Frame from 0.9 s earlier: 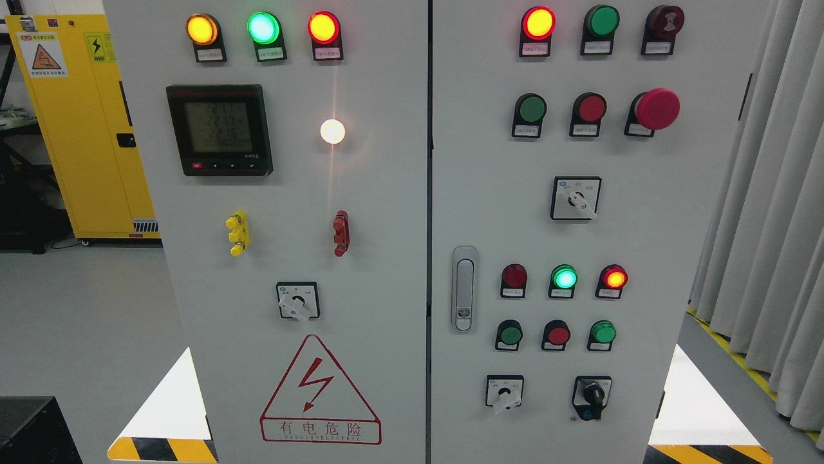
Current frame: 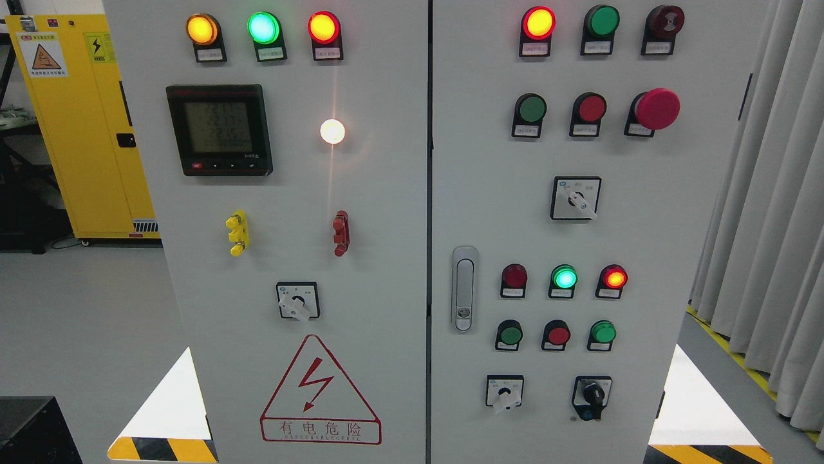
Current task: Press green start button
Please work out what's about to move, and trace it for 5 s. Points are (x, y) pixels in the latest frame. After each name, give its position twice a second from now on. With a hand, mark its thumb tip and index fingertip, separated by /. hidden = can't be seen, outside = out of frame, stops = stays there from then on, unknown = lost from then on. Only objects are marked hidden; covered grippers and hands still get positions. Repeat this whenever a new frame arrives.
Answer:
robot hand: outside (496, 463)/(489, 450) (533, 463)/(542, 392) (533, 438)/(538, 367) (533, 412)/(533, 343) (519, 409)/(515, 338) (512, 403)/(507, 336) stops

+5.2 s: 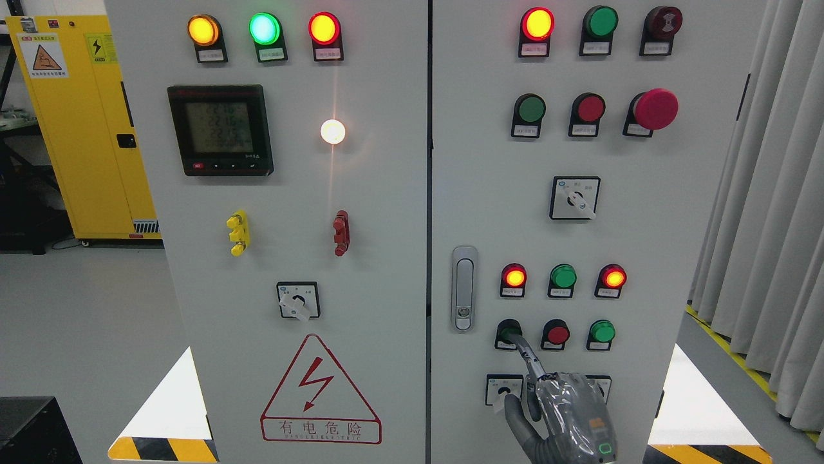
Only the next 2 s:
robot hand: (510, 398)/(507, 335) (514, 398)/(515, 335) (511, 400)/(512, 332) (515, 411)/(530, 344) (512, 430)/(533, 362)

